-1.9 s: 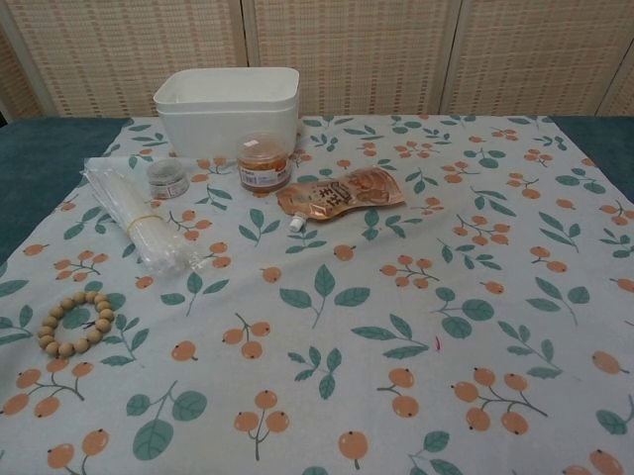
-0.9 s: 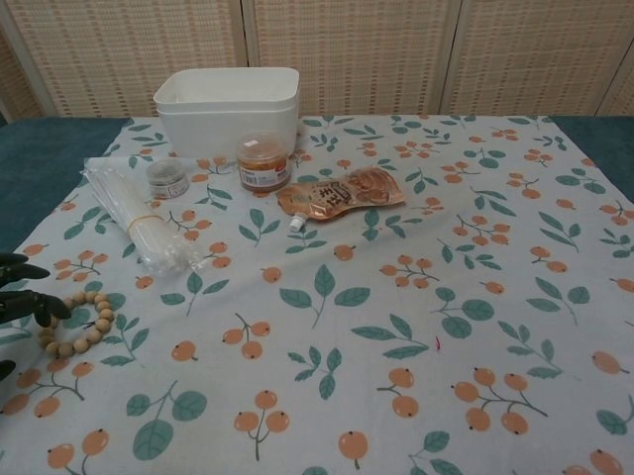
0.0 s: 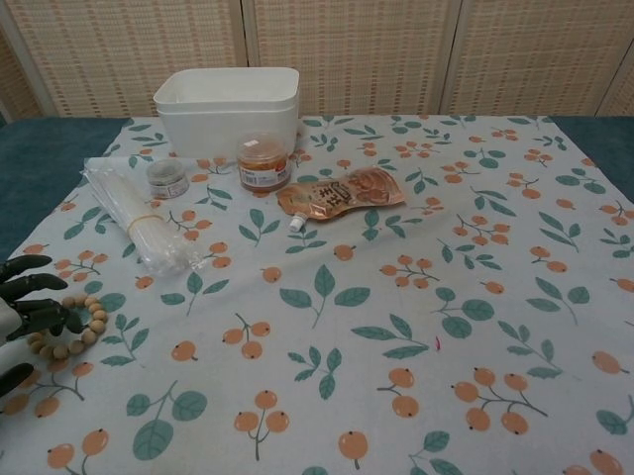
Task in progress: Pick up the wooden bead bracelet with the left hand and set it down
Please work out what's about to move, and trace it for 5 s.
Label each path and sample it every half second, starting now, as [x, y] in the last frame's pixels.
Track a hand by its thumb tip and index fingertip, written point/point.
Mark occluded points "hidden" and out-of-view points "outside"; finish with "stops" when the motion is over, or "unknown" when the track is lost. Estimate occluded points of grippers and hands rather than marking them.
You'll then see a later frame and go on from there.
wooden bead bracelet: [67, 327] [66, 331] [54, 330] [47, 319] [52, 255] [66, 199] [64, 160] [32, 142] [31, 153] [35, 166] [43, 188]
left robot hand: [32, 368]/[56, 333] [40, 370]/[50, 347] [38, 358]/[43, 343] [33, 328]/[35, 319] [42, 253]/[47, 245] [66, 199]/[71, 187] [78, 171]/[85, 152] [54, 151]/[69, 131] [20, 135]/[63, 137] [20, 154]/[40, 152] [31, 156]/[36, 175]

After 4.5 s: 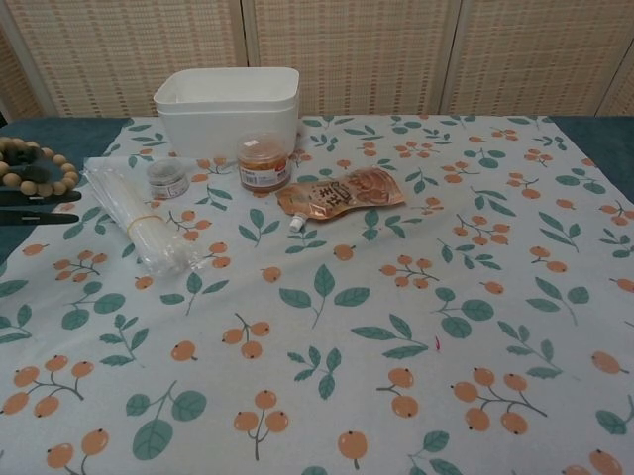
wooden bead bracelet: [36, 167] [44, 189] [52, 203] [62, 214] [74, 220] [83, 221] [84, 221] [80, 230] [82, 233] [99, 233] [110, 237]
left robot hand: [21, 156]/[39, 153] [32, 155]/[36, 177] [41, 172]/[53, 194] [53, 192]/[78, 211] [68, 213]/[111, 222] [72, 218]/[130, 212] [71, 190]/[108, 209] [69, 184]/[88, 215] [75, 205]/[92, 215] [70, 212]/[116, 211] [64, 203]/[135, 213]

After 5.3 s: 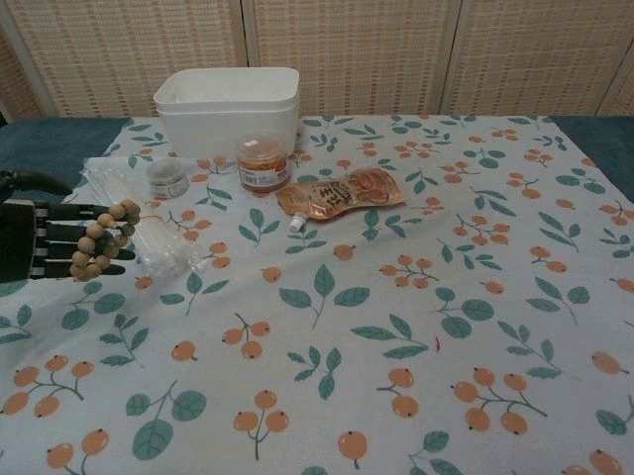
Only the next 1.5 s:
wooden bead bracelet: [104, 240] [108, 300] [117, 333] [117, 333]
left robot hand: [71, 191]/[133, 216] [100, 258]/[130, 280] [84, 293]/[127, 302] outside

